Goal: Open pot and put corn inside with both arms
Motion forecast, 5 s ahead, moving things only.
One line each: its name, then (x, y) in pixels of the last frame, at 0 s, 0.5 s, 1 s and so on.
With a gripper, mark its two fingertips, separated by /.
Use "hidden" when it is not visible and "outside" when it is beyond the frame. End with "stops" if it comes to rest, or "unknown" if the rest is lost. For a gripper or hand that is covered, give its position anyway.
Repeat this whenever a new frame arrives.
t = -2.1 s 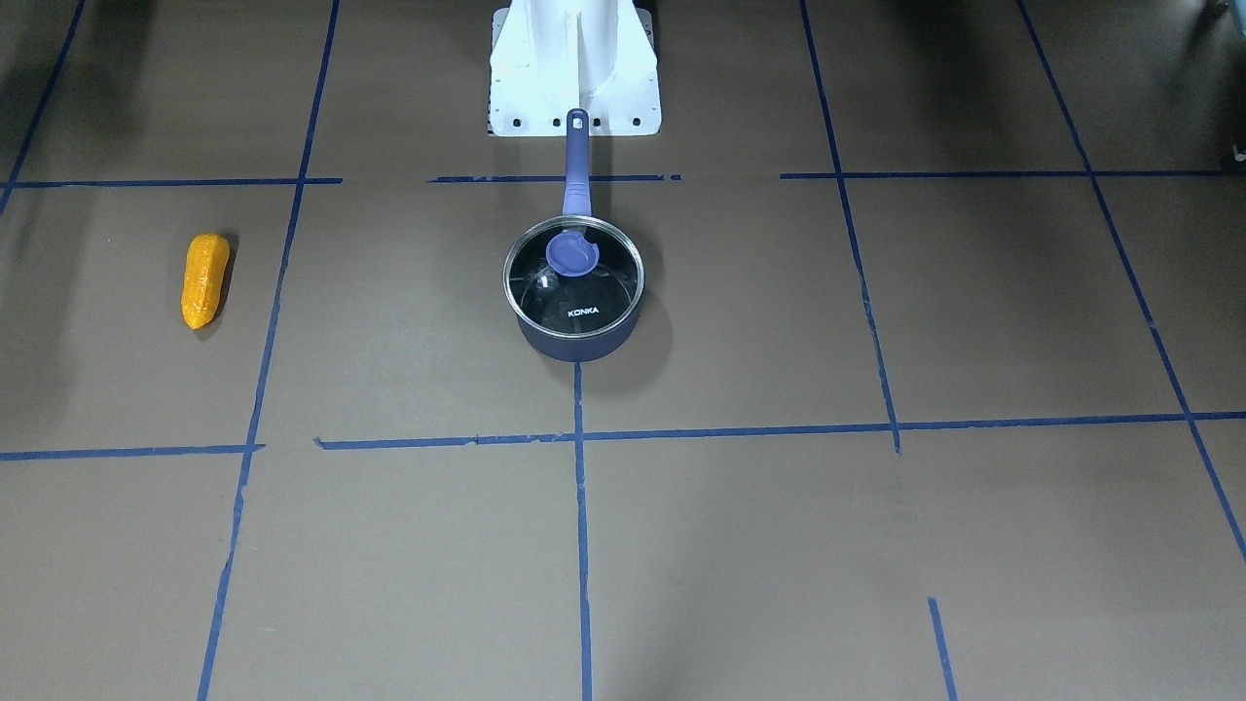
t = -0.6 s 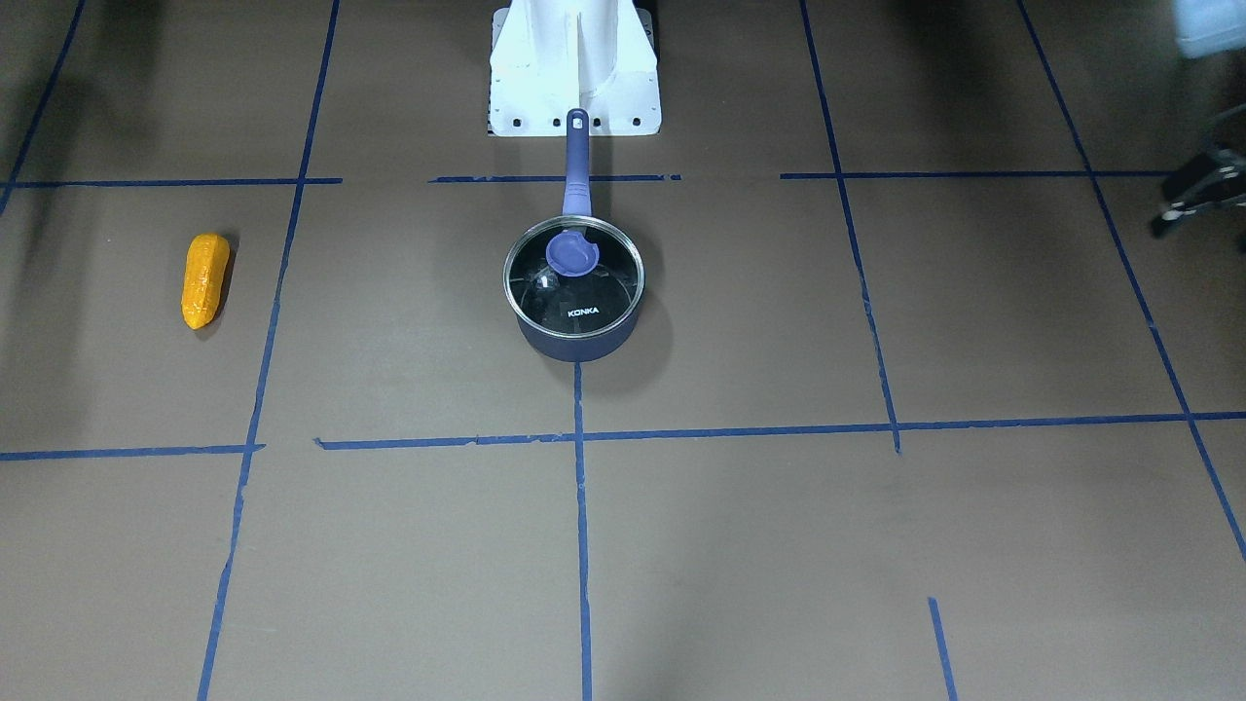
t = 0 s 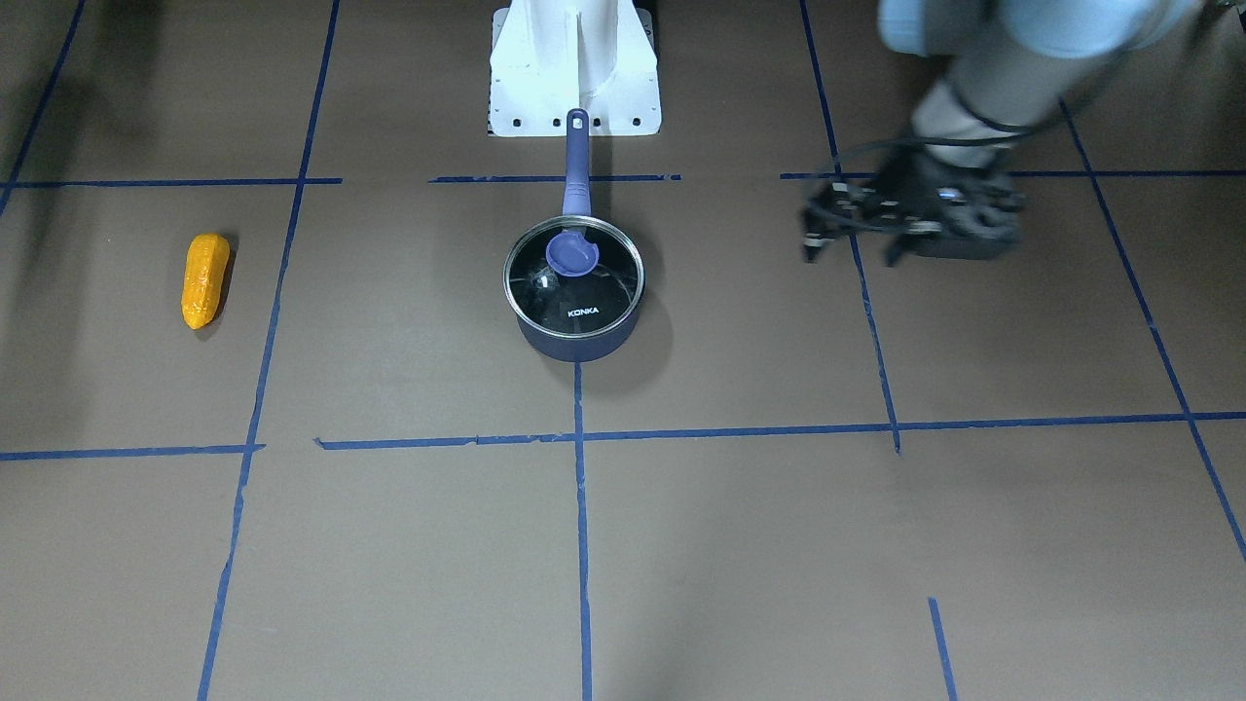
glass lid with blue knob: (572, 275) (572, 275) (572, 275) (572, 275) (574, 273) (589, 262) (604, 251) (669, 258) (765, 276) (754, 290) (738, 304)
robot's left gripper: (882, 262)/(808, 258) (703, 257)/(629, 264) (627, 271)/(555, 286) (615, 261)/(545, 277) (609, 255)/(541, 269) (596, 257)/(548, 267) (597, 228)/(546, 236) (736, 239)/(683, 242) (794, 258)/(744, 260) (761, 287)/(715, 290) (764, 286)/(715, 288)

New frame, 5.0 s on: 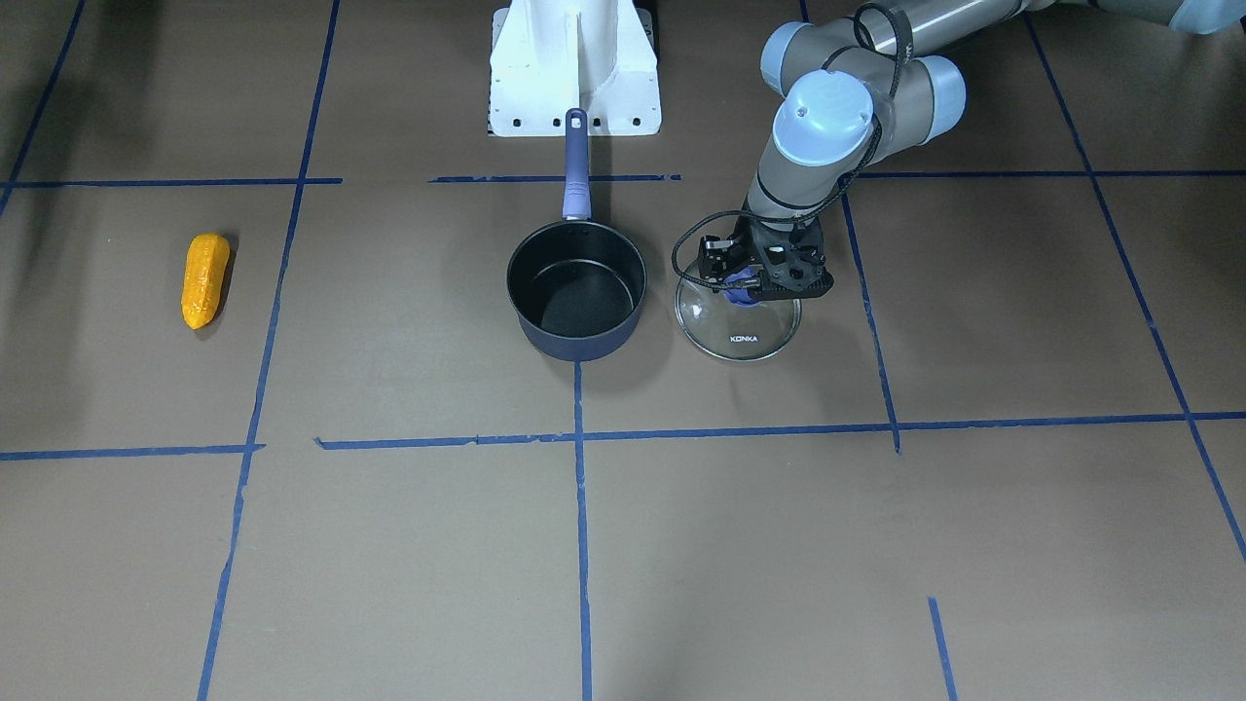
yellow corn cob: (204, 280) (204, 280) (204, 280) (204, 280) (204, 280) (204, 280) (224, 280) (332, 280) (439, 279) (536, 279) (554, 284)
robot's left gripper: (763, 286)/(716, 289) (805, 273)/(736, 274) (1052, 264)/(968, 253) outside outside stops
robot's right gripper: outside outside outside (11, 288)/outside (133, 267)/(61, 271) (228, 277)/(161, 281) (237, 288)/(187, 291) (246, 276)/(219, 278) (397, 263)/(366, 266) (562, 277)/(530, 280) (607, 275)/(571, 278)

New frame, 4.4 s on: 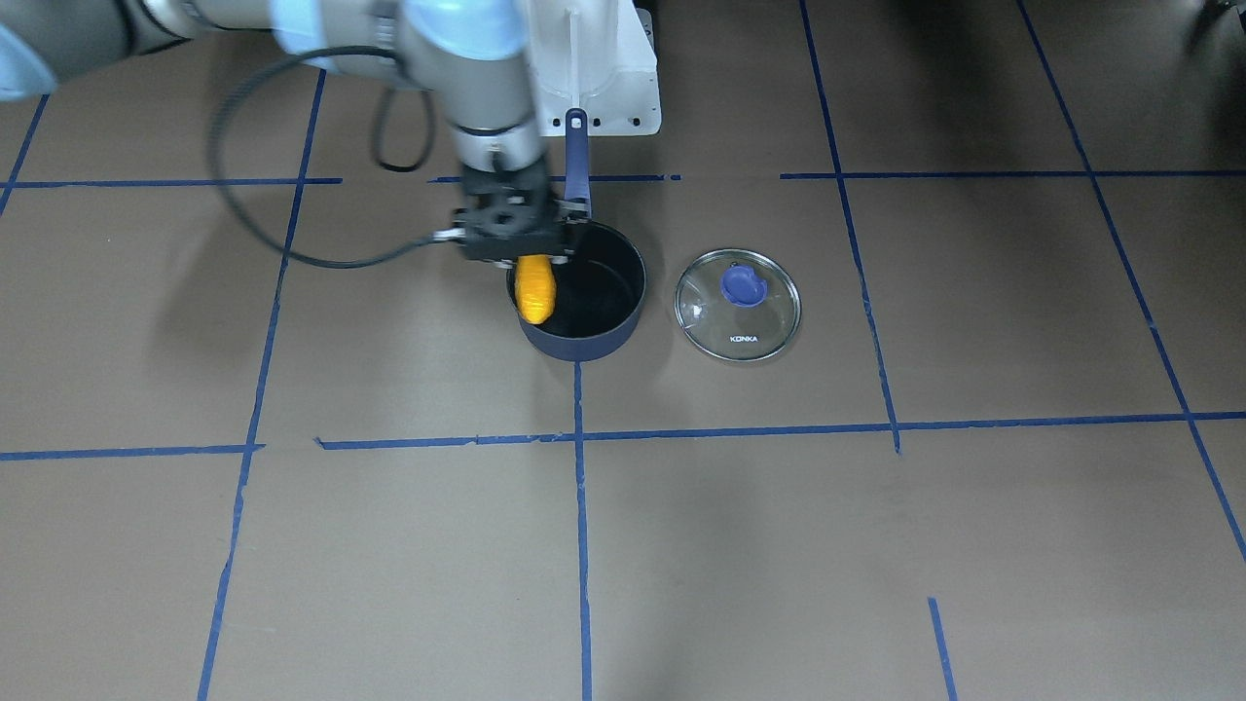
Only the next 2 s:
yellow corn cob: (533, 278) (552, 283) (570, 288) (584, 292) (584, 292)
robot's right gripper: (546, 275)/(514, 278) (604, 276)/(573, 279) (621, 267)/(548, 275) (459, 354)/(377, 369) (30, 386)/outside

